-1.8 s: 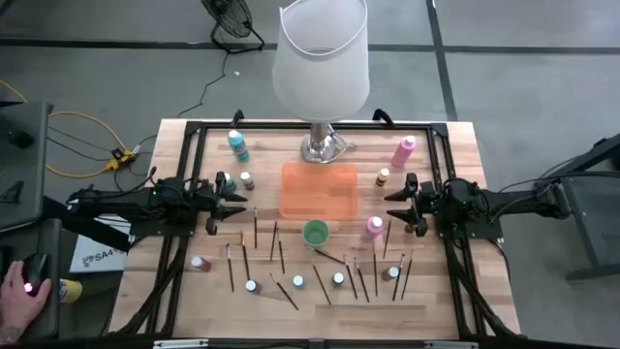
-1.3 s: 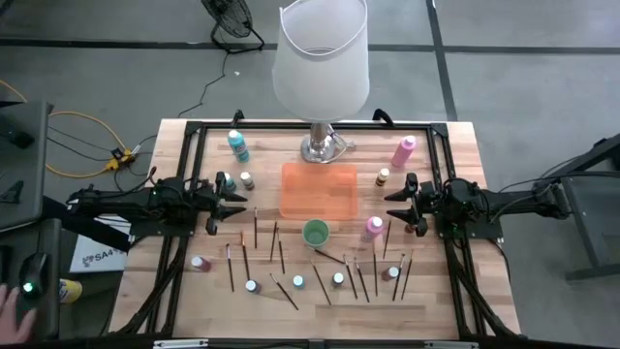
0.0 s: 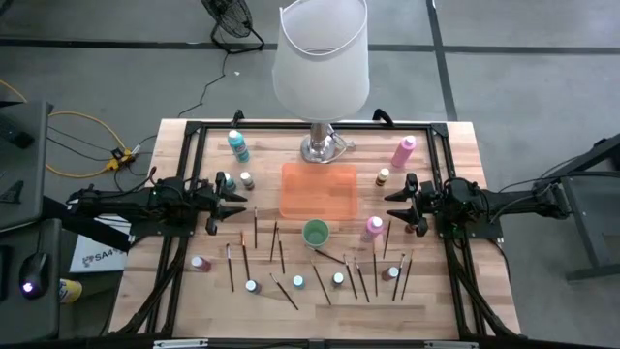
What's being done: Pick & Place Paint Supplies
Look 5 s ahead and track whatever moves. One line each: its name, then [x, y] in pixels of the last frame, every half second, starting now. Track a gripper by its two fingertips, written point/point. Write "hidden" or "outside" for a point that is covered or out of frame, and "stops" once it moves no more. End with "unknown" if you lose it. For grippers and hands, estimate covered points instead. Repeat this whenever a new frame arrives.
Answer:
robot's right gripper: [386, 211]/[384, 199] [386, 194]/[386, 186] [390, 183]/[395, 174] [389, 184]/[395, 174] [387, 182]/[394, 173] [378, 178]/[385, 170] [377, 178]/[385, 169] [375, 177]/[383, 168] [385, 179]/[393, 171] [381, 178]/[389, 170] [378, 175]/[387, 167]

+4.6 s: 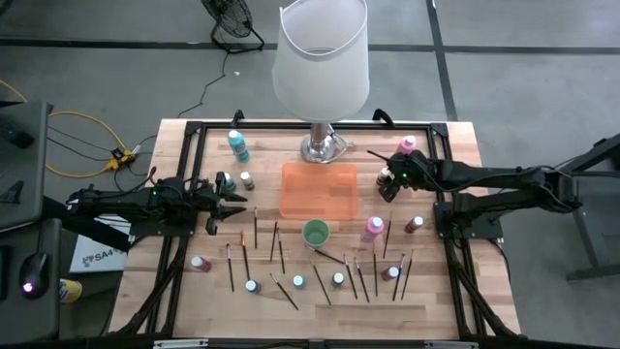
small yellow paint bottle: [383, 177] [382, 177] [382, 177] [372, 176] [359, 176] [346, 176] stops
robot's right gripper: [381, 177]/[389, 169] [378, 175]/[386, 168] [379, 175]/[383, 171] [363, 171]/[367, 165] [345, 173]/[346, 166] [341, 175]/[343, 169] [342, 175]/[345, 169] [343, 173]/[348, 165] [346, 169]/[351, 160] [374, 185]/[381, 179] [407, 209]/[418, 207]

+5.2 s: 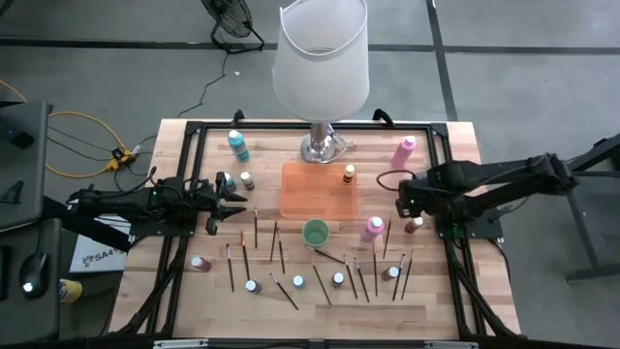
small dark red paint bottle: [414, 225] [414, 225] [414, 225] [414, 225] [404, 216] [393, 205] [367, 189] [344, 186] [326, 183] [327, 181] hidden
robot's right gripper: [415, 214]/[427, 212] [411, 222]/[428, 219] [408, 224]/[422, 223] [412, 223]/[422, 223] [411, 224]/[418, 224] [397, 206]/[404, 205] [371, 188]/[377, 185] [353, 186]/[359, 183] [349, 184]/[352, 183] [319, 186]/[324, 177] [322, 189]/[329, 179]

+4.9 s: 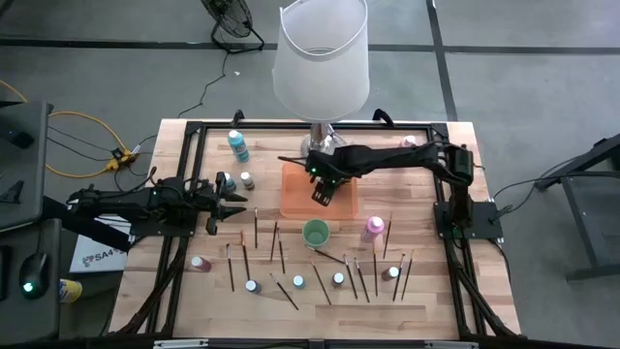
robot's right gripper: [322, 188]/[329, 178] [325, 186]/[332, 176] [328, 187]/[333, 176] [327, 191]/[329, 179] [326, 199]/[326, 187] [317, 193]/[318, 186] [282, 182]/[285, 176] [287, 172]/[291, 167] stops

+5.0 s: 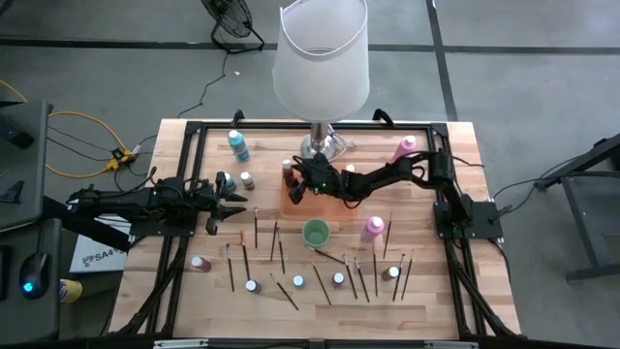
robot's right gripper: [284, 176]/[291, 167] [285, 173]/[293, 164] [285, 182]/[291, 173] [292, 191]/[292, 191] [292, 185]/[292, 185] [290, 182]/[290, 182] [292, 179]/[292, 179] [294, 175]/[294, 175] [293, 176]/[293, 176] [288, 155]/[289, 154] [291, 150]/[292, 149]

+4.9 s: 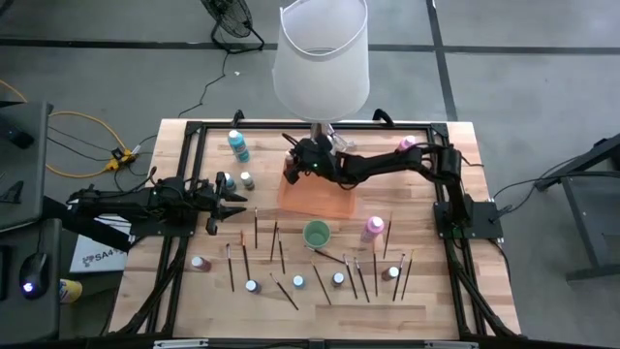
small dark red paint bottle: [291, 165] [291, 165] [291, 165] [291, 174] [295, 182] stops
robot's right gripper: [290, 151]/[291, 150] [292, 147]/[293, 146] [290, 149]/[292, 148] [290, 157]/[291, 156] [293, 169]/[294, 168] [327, 195]/[331, 193] [355, 208]/[367, 202] [343, 206]/[355, 201] [371, 199]/[385, 193] [400, 229]/[415, 227] [392, 271]/[409, 272]

